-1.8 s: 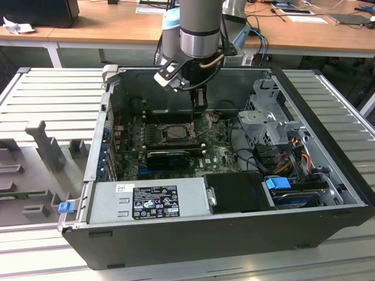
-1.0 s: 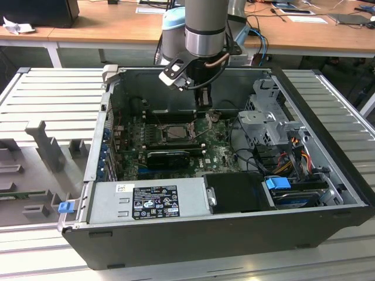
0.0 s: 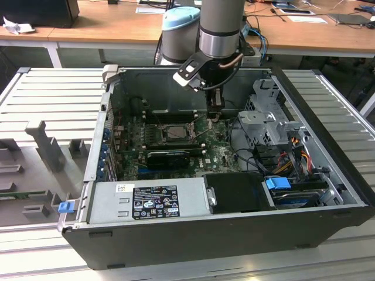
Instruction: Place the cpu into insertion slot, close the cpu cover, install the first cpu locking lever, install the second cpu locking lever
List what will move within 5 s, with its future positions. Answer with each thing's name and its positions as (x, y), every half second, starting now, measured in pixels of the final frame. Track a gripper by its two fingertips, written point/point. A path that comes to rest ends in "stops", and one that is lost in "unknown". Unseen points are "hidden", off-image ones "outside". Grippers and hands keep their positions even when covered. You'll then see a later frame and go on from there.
metal CPU cover: (200, 126) (200, 126) (200, 126) (200, 125) (199, 125) (197, 124) (193, 124) (190, 123) (186, 126) (183, 128) (179, 130)
gripper: (211, 119)/(211, 118) (219, 120)/(219, 120) (217, 122)/(217, 122) (215, 121)/(215, 121) (212, 122)/(212, 121) (211, 122)/(211, 121) (206, 122)/(206, 121) (201, 122)/(201, 122) (198, 122)/(198, 122) (195, 122)/(195, 122) (192, 123)/(192, 122)

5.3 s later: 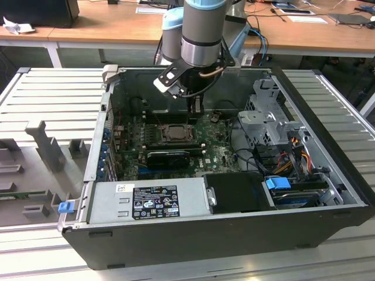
gripper: (192, 124)/(192, 124) (189, 128)/(189, 127) (185, 128)/(185, 128) (180, 129)/(180, 129) (177, 129)/(177, 129) (174, 129)/(174, 129) (174, 126)/(174, 126) (174, 117)/(174, 117) stops

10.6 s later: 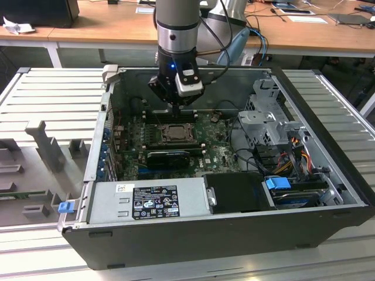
gripper: (177, 116)/(176, 116) (176, 116)/(176, 116) (176, 116)/(176, 116) (176, 116)/(176, 116) (172, 116)/(172, 116) (166, 116)/(165, 116) (161, 117)/(160, 117) (157, 117)/(157, 117) (155, 117)/(154, 117) (152, 117)/(152, 117) (149, 116)/(148, 116)

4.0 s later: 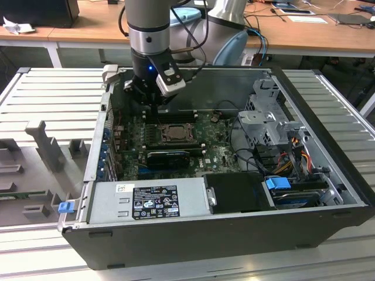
metal CPU locking lever: (156, 118) (156, 118) (156, 118) (156, 118) (156, 118) (156, 118) (158, 117) (160, 117) (164, 117) (167, 118) (171, 118)
gripper: (155, 117)/(154, 117) (152, 117)/(152, 117) (149, 116)/(148, 116) (147, 115)/(147, 115) (146, 113)/(146, 113) (146, 112)/(146, 112) (148, 112)/(148, 112) (153, 112)/(153, 112) (161, 112)/(160, 112) (168, 112)/(168, 112) (173, 112)/(173, 112)

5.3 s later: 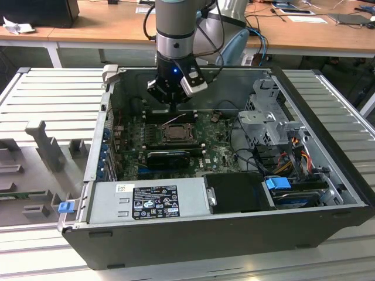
gripper: (173, 114)/(173, 114) (175, 116)/(175, 116) (176, 116)/(176, 116) (177, 117)/(177, 117) (180, 118)/(179, 118) (180, 119)/(180, 119) (181, 120)/(181, 120) (181, 121)/(181, 121) stops

